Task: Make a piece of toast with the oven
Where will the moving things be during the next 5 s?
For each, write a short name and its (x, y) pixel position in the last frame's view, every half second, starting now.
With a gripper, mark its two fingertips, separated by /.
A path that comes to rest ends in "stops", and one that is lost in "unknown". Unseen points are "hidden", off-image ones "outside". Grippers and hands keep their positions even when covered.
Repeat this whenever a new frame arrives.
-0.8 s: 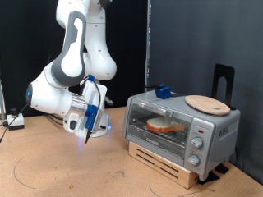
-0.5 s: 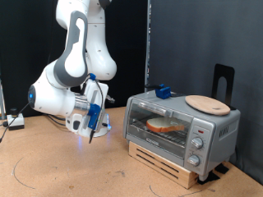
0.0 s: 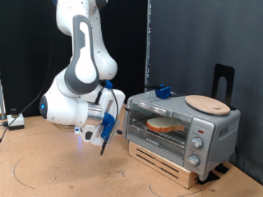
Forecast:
gripper: (121, 131)/(129, 111) (126, 128)/(133, 108) (138, 154)/(148, 132) (146, 149)/(152, 126) (155, 153)/(161, 130) (163, 165)/(168, 141) (169, 167)/(173, 143) (177, 175)/(180, 151) (184, 176)/(185, 153) (190, 173)/(191, 150) (191, 169)/(192, 153)

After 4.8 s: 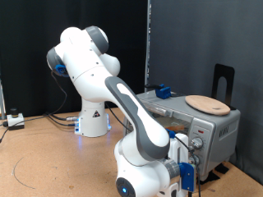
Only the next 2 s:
gripper: (191, 172)/(192, 151) (191, 164)/(192, 158) (191, 164)/(191, 161) stops

